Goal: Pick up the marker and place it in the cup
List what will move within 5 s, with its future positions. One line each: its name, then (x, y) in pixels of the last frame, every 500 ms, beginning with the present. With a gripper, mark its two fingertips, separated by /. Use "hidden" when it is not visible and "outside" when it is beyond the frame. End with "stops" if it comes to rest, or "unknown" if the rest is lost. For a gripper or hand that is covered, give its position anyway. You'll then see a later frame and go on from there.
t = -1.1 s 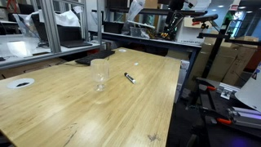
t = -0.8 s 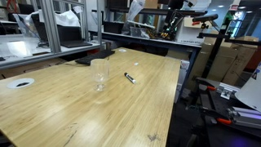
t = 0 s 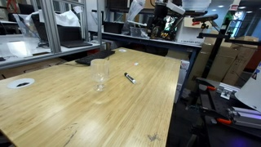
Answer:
black and white marker: (130, 78) (130, 78) (130, 78) (130, 78) (130, 78) (130, 78) (130, 78) (130, 78) (128, 75) (123, 71) (119, 66)
gripper: (157, 37)/(149, 37) (147, 42)/(136, 42) (146, 47)/(135, 49) (143, 47)/(134, 47) (141, 55)/(129, 54) (134, 64)/(120, 63) (134, 69)/(121, 70) (135, 73)/(123, 75) (132, 76)/(124, 77) (130, 77)/(127, 77) (123, 71)/(120, 71)

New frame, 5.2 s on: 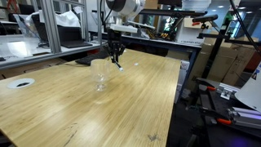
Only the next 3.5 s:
black and white marker: (117, 64) (116, 58) (114, 52) (113, 46) (107, 47) (99, 48) (92, 54) (91, 55)
gripper: (117, 62)/(114, 63) (112, 45)/(109, 45) (112, 41)/(109, 41) (111, 41)/(108, 42) (105, 40)/(102, 40) (96, 39)/(93, 40) (89, 48)/(86, 48) (90, 49)/(86, 49)

